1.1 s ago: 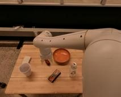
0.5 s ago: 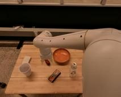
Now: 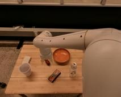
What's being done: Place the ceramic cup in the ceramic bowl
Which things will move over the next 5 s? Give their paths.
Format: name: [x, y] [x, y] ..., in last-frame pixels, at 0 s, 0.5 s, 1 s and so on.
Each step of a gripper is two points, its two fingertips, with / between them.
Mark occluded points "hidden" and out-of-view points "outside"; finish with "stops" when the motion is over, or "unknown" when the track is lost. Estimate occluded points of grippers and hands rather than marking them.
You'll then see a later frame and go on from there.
robot's right gripper: [42, 64]/[54, 63] [42, 64]/[54, 63] [42, 64]/[54, 63] [39, 65]/[51, 63] [32, 63]/[43, 60] [27, 60]/[38, 57] [23, 60]/[34, 58] [20, 62]/[31, 59] [18, 63]/[29, 60] [18, 63]/[28, 60] [19, 62]/[29, 59]

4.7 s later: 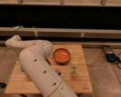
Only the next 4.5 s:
white ceramic cup: hidden hidden hidden hidden [29, 54] [36, 53] [45, 52] [54, 51] [58, 51] [59, 52]
robot's right gripper: [18, 63]/[29, 60] [20, 62]/[30, 59] [22, 62]/[29, 60] [25, 61]/[26, 60] [27, 55]/[28, 55] [38, 51]/[38, 51] [48, 49]/[48, 49] [53, 50]/[58, 50] [54, 50]/[65, 51] [54, 50]/[65, 52]

